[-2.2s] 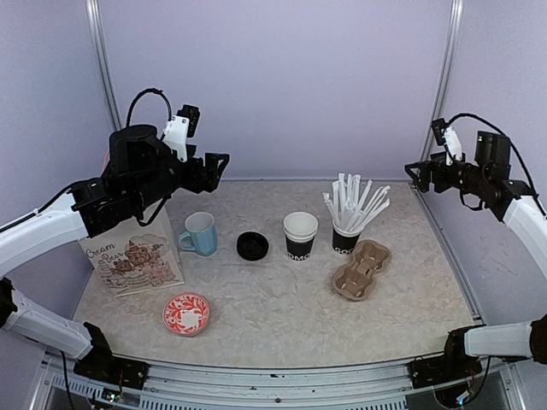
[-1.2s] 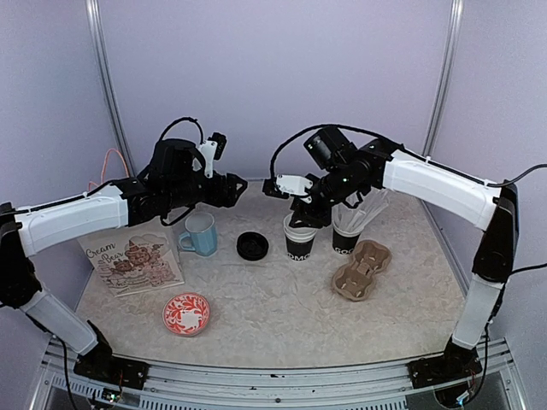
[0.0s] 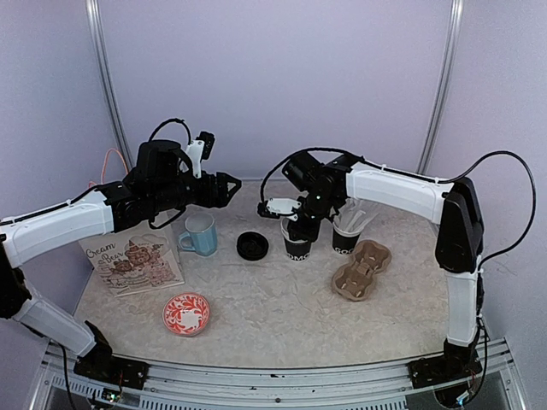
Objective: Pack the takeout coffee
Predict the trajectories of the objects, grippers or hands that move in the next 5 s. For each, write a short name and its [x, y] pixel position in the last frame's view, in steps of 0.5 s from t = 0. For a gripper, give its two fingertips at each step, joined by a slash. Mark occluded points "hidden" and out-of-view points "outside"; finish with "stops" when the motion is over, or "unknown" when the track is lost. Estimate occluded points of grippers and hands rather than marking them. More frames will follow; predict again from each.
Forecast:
black paper cup: [298, 234] [294, 224] [295, 209] [295, 210] [293, 214] [294, 214] [298, 210] [297, 200] [297, 202] [294, 237] [290, 289]
black paper cup: [298, 237] [294, 228] [294, 213] [294, 214] [293, 218] [294, 218] [293, 225] [287, 232] stops
printed white paper bag: [130, 240] [130, 240] [131, 235] [133, 230] [133, 227] [134, 226] [135, 224] [133, 226] [130, 228] stops
robot's left gripper: [216, 180]/[240, 184] [217, 181]/[241, 182] [255, 208]/[271, 201] [270, 211]/[280, 205] [272, 212]/[281, 206] [275, 212]/[283, 206] [273, 212]/[281, 206] [265, 219]/[276, 213] [249, 177]/[264, 172] [230, 176]/[247, 183] [193, 164]/[223, 170]
robot's right gripper: [293, 239]/[294, 236] [292, 226]/[292, 226] [295, 200]/[295, 200] [295, 211]/[295, 211] [292, 213]/[292, 213] [294, 213]/[294, 213] [295, 213]/[295, 213] [295, 204]/[296, 203] [300, 190]/[300, 189] [302, 261]/[302, 260] [295, 302]/[295, 301]

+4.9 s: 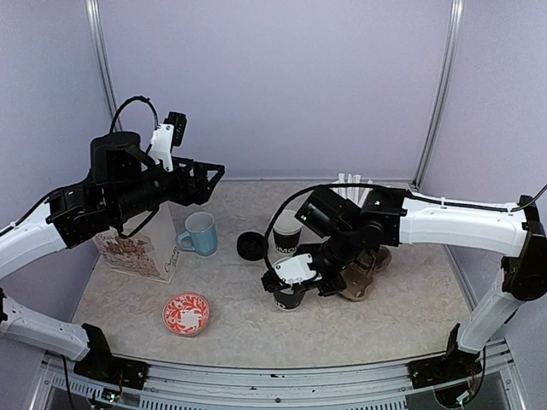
black paper cup: [289, 284] [292, 304] stops
black plastic lid: [252, 245] [252, 245] [252, 245] [252, 245] [252, 245] [252, 245] [250, 248] [253, 220] [273, 184] [286, 162] [286, 154]
robot's left gripper: [193, 163]/[223, 170] [200, 172]/[229, 178] [216, 183]/[240, 191] [232, 213]/[249, 218] [231, 232]/[244, 236] [233, 238]/[242, 242] [236, 244]/[240, 245] [239, 219]/[242, 220] [278, 187]/[280, 187] [283, 166]/[283, 165] [287, 158]/[287, 157]
robot's right gripper: [296, 293]/[295, 292] [298, 315]/[298, 314] [305, 323]/[297, 309] [344, 271]/[342, 256] [348, 283]/[347, 268] [347, 282]/[346, 267] [346, 282]/[345, 268] [342, 270]/[340, 256] [334, 207]/[332, 180] [322, 187]/[318, 154] [301, 179]/[296, 148]

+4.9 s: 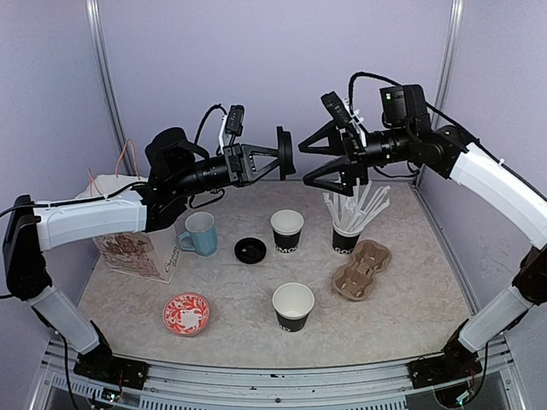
black plastic lid: [285, 153] [287, 157] [285, 156] [286, 158] [290, 207] [295, 256] [295, 287] [294, 293] [293, 297] [291, 294] [293, 292]
robot's left gripper: [285, 156]/[285, 155] [289, 159]/[289, 159] [290, 158]/[290, 158] [290, 160]/[291, 158] [266, 188]/[278, 187] [218, 174]/[238, 175] [215, 184]/[234, 186] stops
robot's right gripper: [304, 180]/[300, 149] [294, 178]/[289, 152] [291, 170]/[288, 151] [289, 169]/[287, 152] [306, 207]/[305, 182] [307, 283]/[296, 256] [306, 300]/[295, 275] [305, 305]/[294, 281] [304, 308]/[293, 284] [299, 305]/[289, 280] [306, 303]/[295, 278]

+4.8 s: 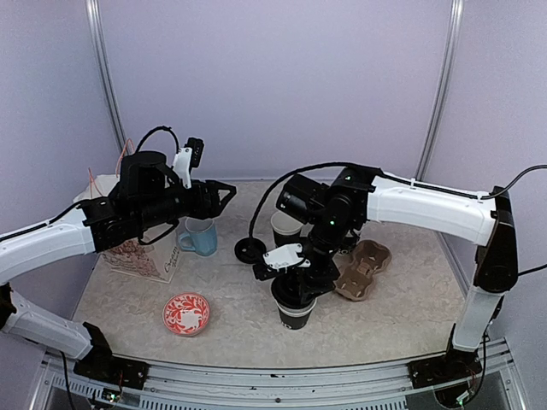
robot's left gripper: [215, 188]/[234, 190] [215, 185]/[234, 187] [215, 185]/[234, 187] [215, 187]/[234, 189] [213, 191]/[234, 192] [249, 252]/[266, 252] [258, 284]/[276, 282] [267, 291]/[282, 290] [270, 291]/[281, 290] [274, 292]/[284, 292] [274, 294]/[283, 294]
robot's right gripper: [302, 303]/[291, 277] [307, 304]/[297, 278] [306, 306]/[296, 281] [302, 306]/[292, 281] [301, 308]/[289, 275] [320, 288]/[317, 262] [314, 296]/[313, 275] [311, 297]/[310, 277] [311, 295]/[311, 275] [312, 298]/[313, 282] [311, 302]/[313, 291]

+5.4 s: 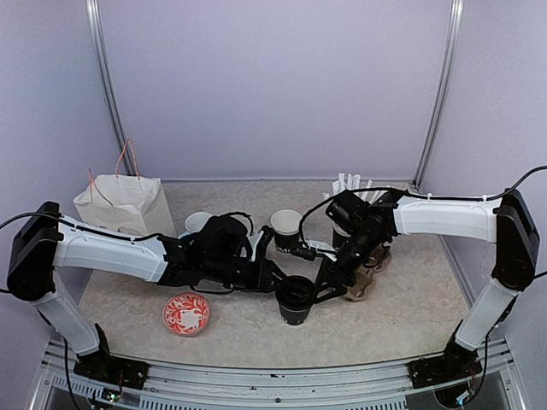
robot's left gripper: [278, 288]/[288, 288] [267, 290]/[282, 291] [257, 284]/[275, 285] [259, 300]/[270, 298] [265, 299]/[274, 297] [269, 303]/[278, 302] [273, 301]/[288, 303] [254, 246]/[289, 255] [244, 178]/[287, 192] [246, 245]/[266, 251] [259, 269]/[274, 271]
robot's right gripper: [313, 301]/[315, 291] [313, 290]/[315, 275] [307, 276]/[310, 260] [308, 285]/[309, 269] [307, 288]/[308, 273] [308, 289]/[308, 277] [308, 291]/[309, 275] [314, 282]/[313, 260] [323, 293]/[322, 262] [316, 300]/[317, 278] [315, 283]/[320, 263]

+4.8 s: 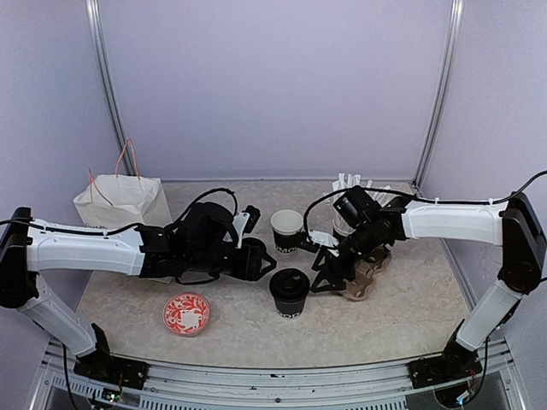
black paper cup: [290, 294] [291, 293] [291, 293] [289, 291] [289, 290] [289, 290] [289, 290] [289, 290] [289, 290] [300, 289] [332, 285]
black plastic lid: [290, 284] [291, 284] [291, 284] [289, 281] [289, 281] [289, 281] [289, 281] [289, 281] [289, 281] [300, 280] [335, 273]
robot's left gripper: [259, 261]/[275, 264] [263, 272]/[274, 272] [269, 275]/[280, 275] [273, 274]/[280, 274] [275, 252]/[290, 254] [236, 130]/[273, 131] [217, 164]/[252, 169] [213, 147]/[249, 151] [218, 149]/[253, 154] stops
robot's right gripper: [313, 289]/[315, 269] [315, 287]/[317, 268] [310, 287]/[311, 269] [308, 288]/[310, 274] [311, 279]/[312, 258] [310, 265]/[306, 234] [295, 284]/[288, 254] [294, 295]/[286, 265] [290, 297]/[283, 268] [290, 293]/[285, 268] [331, 291]/[324, 263]

